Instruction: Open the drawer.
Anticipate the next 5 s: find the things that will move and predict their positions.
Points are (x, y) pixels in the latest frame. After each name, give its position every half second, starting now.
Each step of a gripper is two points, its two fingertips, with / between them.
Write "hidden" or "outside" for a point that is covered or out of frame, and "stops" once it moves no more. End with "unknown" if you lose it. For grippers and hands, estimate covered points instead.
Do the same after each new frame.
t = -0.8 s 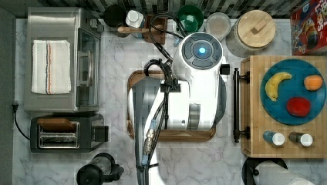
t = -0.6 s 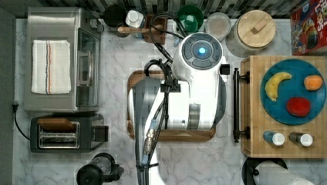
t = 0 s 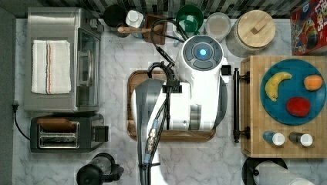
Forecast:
wooden drawer with black handle: (273, 106) (273, 106) (273, 106) (273, 106) (273, 106) (273, 106) (273, 106) (273, 106) (273, 106) (272, 106) (260, 106)
gripper: (197, 94)/(177, 78) (202, 92)/(178, 87) (217, 96)/(193, 98) (240, 94)/(216, 96) (253, 93)/(229, 93) (248, 97)/(225, 98) (246, 99)/(224, 100) (246, 98)/(224, 99) (244, 103)/(223, 102) (244, 103)/(223, 100) (233, 101)/(213, 98)

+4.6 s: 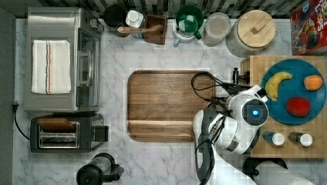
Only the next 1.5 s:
wooden drawer with black handle: (272, 106) (257, 106) (242, 106) (227, 106)
gripper: (244, 103)/(223, 99) (227, 101)/(207, 98) (198, 100)/(178, 100) (191, 100)/(171, 98)

